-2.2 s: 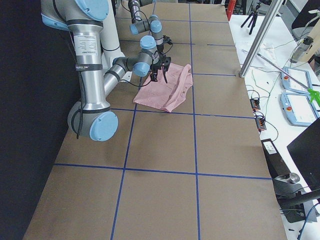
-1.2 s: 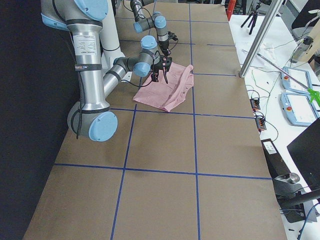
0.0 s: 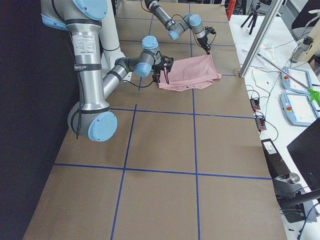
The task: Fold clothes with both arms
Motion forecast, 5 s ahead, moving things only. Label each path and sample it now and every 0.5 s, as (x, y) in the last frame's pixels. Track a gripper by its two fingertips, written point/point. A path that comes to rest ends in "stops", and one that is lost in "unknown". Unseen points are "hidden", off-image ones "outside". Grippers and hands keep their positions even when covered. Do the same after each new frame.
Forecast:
robot's left gripper: (212, 55)/(213, 55) (218, 58)/(218, 58) (211, 55)/(214, 58) (183, 51)/(188, 54) (162, 60)/(168, 64) (159, 58)/(165, 62) (158, 58)/(164, 63) (159, 59)/(164, 63) (160, 61)/(163, 63) stops

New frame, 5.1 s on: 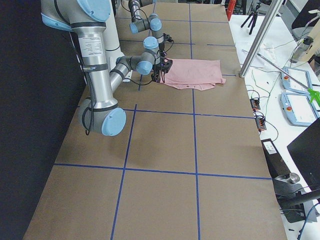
pink shirt: (193, 74) (193, 74) (193, 74) (193, 74) (193, 74) (193, 74) (193, 74) (193, 74) (186, 73) (179, 72) (177, 72)
robot's left gripper: (162, 61)/(163, 61) (163, 61)/(163, 61) (163, 61)/(163, 61) (163, 61)/(163, 61) (163, 61)/(163, 61) (163, 60)/(163, 61) (163, 60)/(163, 61) (162, 60)/(163, 60) (157, 59)/(158, 59) (146, 53)/(146, 53) (150, 53)/(150, 53)
robot's right gripper: (163, 72)/(158, 82) (164, 71)/(158, 79) (166, 73)/(160, 80) (167, 76)/(161, 83) (167, 78)/(161, 84) (166, 80)/(163, 84) (166, 80)/(165, 81) (167, 79)/(167, 79) (161, 76)/(161, 76) (150, 72)/(150, 72) (157, 69)/(156, 70)

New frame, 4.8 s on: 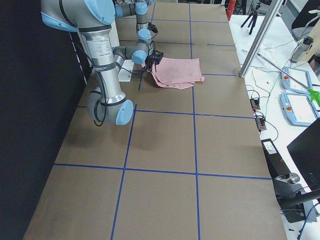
pink shirt: (176, 71) (180, 72) (185, 73) (189, 74) stops
robot's left gripper: (146, 53)/(146, 53) (161, 54)/(161, 54) (168, 54)/(168, 55) (198, 53)/(198, 53) (203, 48)/(209, 49) (204, 35)/(209, 38) (202, 12)/(203, 16) outside/(196, 3) outside outside/(182, 0) outside/(181, 0)
robot's right gripper: (153, 70)/(153, 70) (165, 70)/(164, 70) (172, 72)/(172, 72) (200, 74)/(199, 76) (216, 74)/(211, 82) (226, 79)/(222, 88) (223, 103)/(225, 115) (201, 135)/(206, 150) (184, 141)/(188, 159) (180, 147)/(183, 165) (177, 150)/(179, 169)

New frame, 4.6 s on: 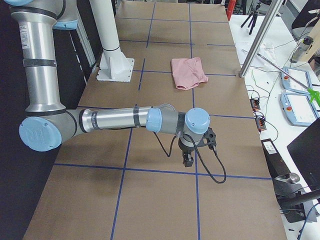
robot's right gripper: (179, 148)/(182, 166) (176, 151)/(179, 169) (174, 153)/(175, 171) (179, 154)/(179, 172) (181, 152)/(180, 169) (182, 150)/(182, 167) stops

